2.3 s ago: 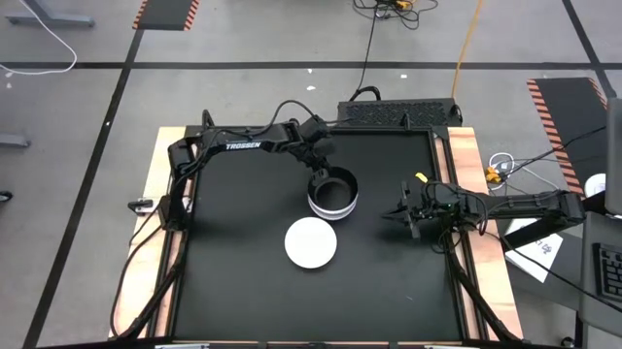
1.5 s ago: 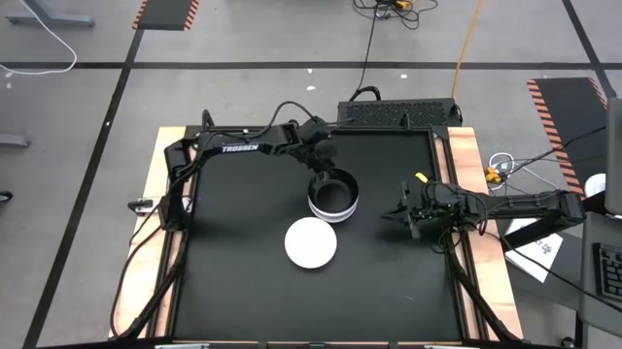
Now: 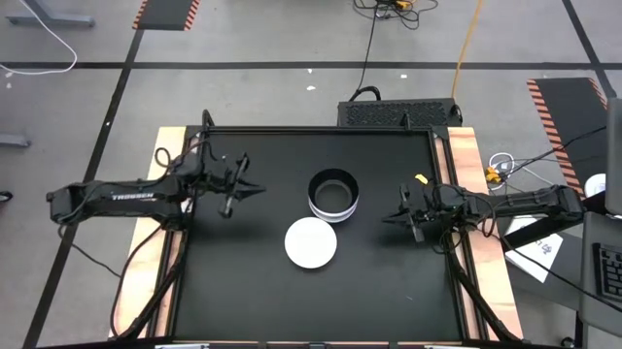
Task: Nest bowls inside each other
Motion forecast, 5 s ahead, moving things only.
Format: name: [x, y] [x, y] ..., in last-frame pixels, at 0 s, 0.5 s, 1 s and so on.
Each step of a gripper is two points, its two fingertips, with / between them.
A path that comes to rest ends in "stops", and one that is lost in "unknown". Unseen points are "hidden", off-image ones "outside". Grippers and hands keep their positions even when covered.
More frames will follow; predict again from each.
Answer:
left gripper: [265, 191]/[265, 188] [260, 198]/[260, 195] [255, 206]/[255, 203] [253, 211]/[253, 208] stops
right gripper: [382, 218]/[382, 222] [382, 219]/[382, 222] [381, 219]/[381, 223] [375, 227]/[376, 231] [352, 231]/[355, 240] [333, 229]/[340, 246] [327, 230]/[331, 247] [324, 235]/[324, 248] [323, 241]/[321, 251] [324, 245]/[321, 255] [325, 251]/[321, 260]

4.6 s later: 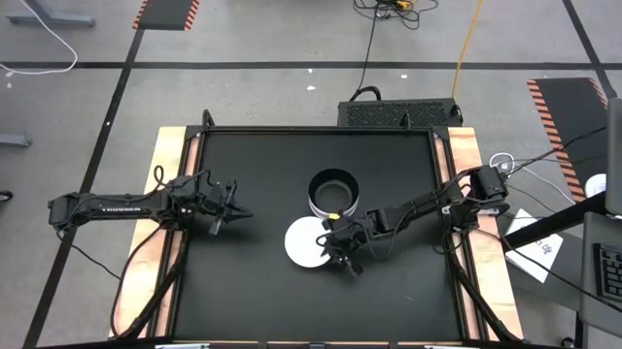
round white lid: [311, 242] [313, 242] [321, 233] [333, 218] [339, 194] [339, 177] [334, 176] [335, 182] stops
right gripper: [324, 246]/[321, 256] [325, 252]/[321, 261] [334, 248]/[330, 255] [348, 235]/[343, 242] [350, 212]/[346, 218] [345, 195]/[342, 200] [338, 193]/[335, 198] [337, 198]/[334, 204] [338, 201]/[334, 207] [335, 202]/[335, 211] [352, 198]/[353, 206]

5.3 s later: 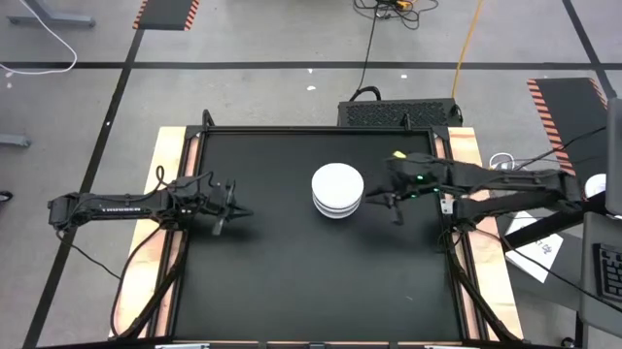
left gripper: [255, 214]/[255, 212] [255, 214]/[255, 212] [255, 209]/[255, 207] [253, 205]/[253, 203] [252, 201]/[252, 199] [250, 198]/[250, 196] [247, 197]/[247, 195] [243, 197]/[243, 195] [241, 206]/[241, 204] stops
right gripper: [365, 195]/[365, 202] [388, 202]/[388, 205] [385, 205]/[385, 207] [384, 203]/[384, 205] [383, 201]/[383, 203] [383, 199]/[383, 201] [387, 198]/[387, 200] [392, 197]/[392, 199] stops

